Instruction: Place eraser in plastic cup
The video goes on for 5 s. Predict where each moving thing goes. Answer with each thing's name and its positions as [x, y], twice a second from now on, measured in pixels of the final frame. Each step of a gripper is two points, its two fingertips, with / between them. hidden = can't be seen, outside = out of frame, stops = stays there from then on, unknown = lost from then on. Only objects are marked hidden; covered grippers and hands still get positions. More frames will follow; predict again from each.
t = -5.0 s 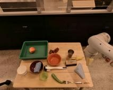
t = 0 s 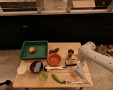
robot's right gripper: [82, 67]/[74, 57] [82, 67]/[73, 58] [81, 67]/[72, 58] [80, 67]/[71, 58] [80, 67]/[71, 59] [79, 67]/[70, 59] [78, 67]/[69, 60] [78, 68]/[70, 59] [77, 68]/[69, 60] [76, 69]/[68, 60] [75, 69]/[69, 61]

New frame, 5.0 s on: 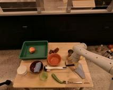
tan and black block eraser: [71, 63] [70, 63] [69, 62] [68, 62] [67, 62] [66, 62] [65, 61] [64, 61] [63, 61] [63, 60] [62, 60]
robot's right gripper: [75, 69]/[69, 61] [75, 68]/[70, 63] [73, 65]/[72, 64] [75, 65]/[74, 64] [75, 63]/[74, 62] [74, 63]/[73, 62] [73, 62]/[72, 61] [68, 62]/[68, 61] [67, 61]/[66, 60] [65, 61]/[64, 60] [62, 61]/[61, 60]

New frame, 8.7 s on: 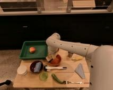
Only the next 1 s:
tan and black block eraser: [52, 57] [51, 59] [50, 61]
robot's right gripper: [52, 58]/[51, 57] [52, 58]/[51, 58] [51, 61]/[50, 60]

